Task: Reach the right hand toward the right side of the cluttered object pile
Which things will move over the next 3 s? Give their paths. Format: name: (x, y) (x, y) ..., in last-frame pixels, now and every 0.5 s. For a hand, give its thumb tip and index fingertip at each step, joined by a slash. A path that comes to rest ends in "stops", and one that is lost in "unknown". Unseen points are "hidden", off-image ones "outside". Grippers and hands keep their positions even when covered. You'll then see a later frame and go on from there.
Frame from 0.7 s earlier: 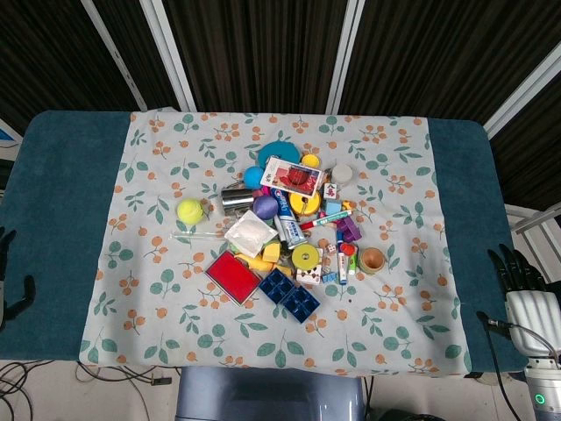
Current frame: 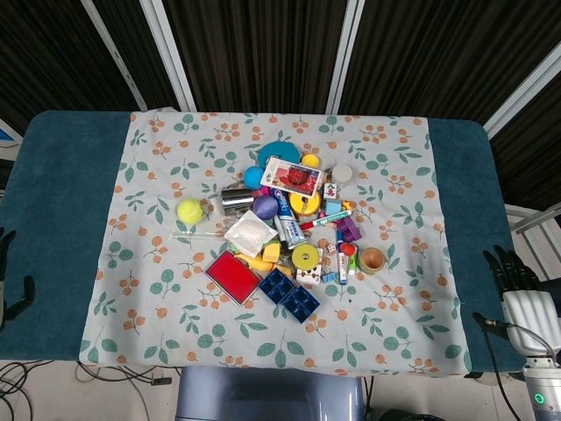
right robot hand: (476, 316)/(484, 252) (466, 322)/(470, 256) (423, 306)/(411, 243) (381, 286)/(369, 230) (370, 280)/(360, 233) (370, 279)/(361, 240) (368, 270)/(363, 239)

